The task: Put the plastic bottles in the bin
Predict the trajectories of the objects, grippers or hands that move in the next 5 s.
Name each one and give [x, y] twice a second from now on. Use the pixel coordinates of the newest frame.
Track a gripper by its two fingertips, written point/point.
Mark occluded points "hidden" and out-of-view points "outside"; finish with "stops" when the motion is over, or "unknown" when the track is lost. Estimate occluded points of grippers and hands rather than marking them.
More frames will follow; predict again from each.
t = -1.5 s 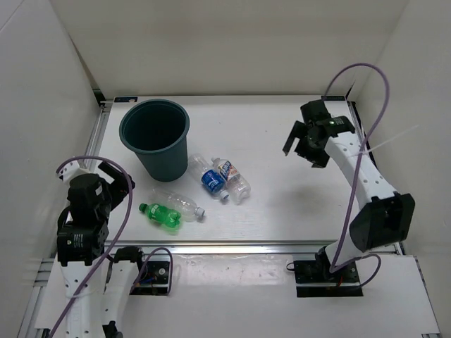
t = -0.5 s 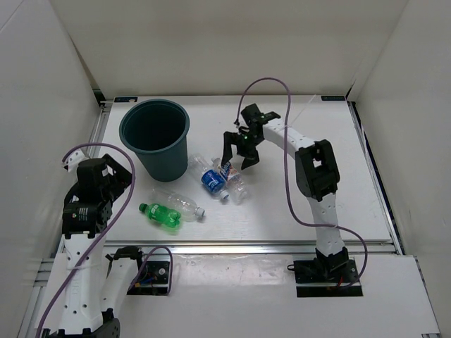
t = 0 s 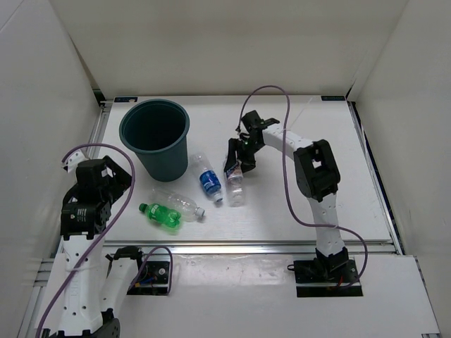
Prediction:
clear bottle with orange and blue label: [235, 182] [193, 162] [151, 142] [156, 148] [161, 150] stops
clear bottle with blue label: [207, 177] [208, 177] [209, 177] [209, 176] [209, 175] [209, 175] [208, 182] [223, 181] [179, 99] [152, 123] [149, 136]
robot's left gripper: [105, 195]/[126, 176] [107, 200]/[124, 179] [110, 198]/[128, 177] [112, 209]/[128, 188] [114, 202]/[131, 181] [114, 202]/[132, 182] [113, 207]/[131, 186] [110, 213]/[128, 192] [120, 220]/[135, 198] [124, 219]/[141, 199] [137, 224]/[150, 203]
robot's right gripper: [226, 171]/[238, 174] [215, 85]/[226, 89] [145, 110]/[164, 105] [228, 103]/[249, 100] [210, 163]/[225, 156] [202, 164]/[216, 160] [201, 186]/[215, 181] [220, 193]/[230, 192] [170, 97]/[181, 93] [147, 128]/[165, 120] [198, 117]/[221, 108]

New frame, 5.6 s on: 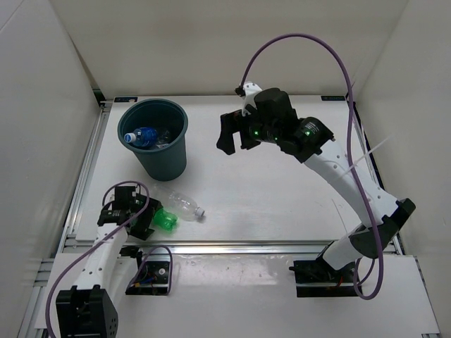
green bottle: [159, 217] [137, 191] [133, 141] [162, 128] [168, 142] stops
clear unlabelled bottle: [178, 202] [178, 201] [175, 204] [171, 211] [168, 219] [169, 229] [170, 241] [171, 245] stops
robot's left gripper: [152, 229]/[160, 207] [137, 204]/[142, 188] [117, 133]/[129, 115] [126, 150]/[143, 130] [155, 209]/[166, 189] [163, 213]/[176, 194] [151, 191]/[165, 170] [150, 199]/[162, 175] [138, 186]/[145, 158] [61, 163]/[65, 134] [50, 175]/[56, 147]
robot's right gripper: [218, 144]/[241, 135] [227, 146]/[250, 137] [225, 155]/[247, 146] [236, 165]/[259, 156] [245, 167]/[267, 159] [246, 165]/[269, 158] [246, 167]/[268, 161] [233, 177]/[251, 170] [192, 220]/[202, 207] [167, 250]/[176, 233] [161, 251]/[170, 232]

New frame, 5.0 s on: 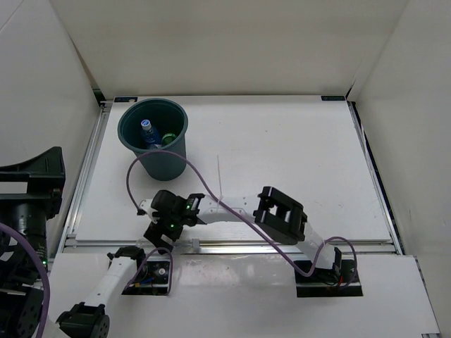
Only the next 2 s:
clear unlabelled bottle: [168, 245] [174, 231] [161, 161] [155, 101] [142, 120]
robot's left gripper: [50, 175]/[56, 147] [43, 190]/[43, 164] [67, 198]/[72, 170] [97, 205]/[105, 178] [97, 203]/[105, 176]
robot's right gripper: [161, 251]/[170, 232] [172, 237]/[179, 226] [159, 163]/[170, 151] [144, 100]/[156, 91] [154, 94]/[177, 84]

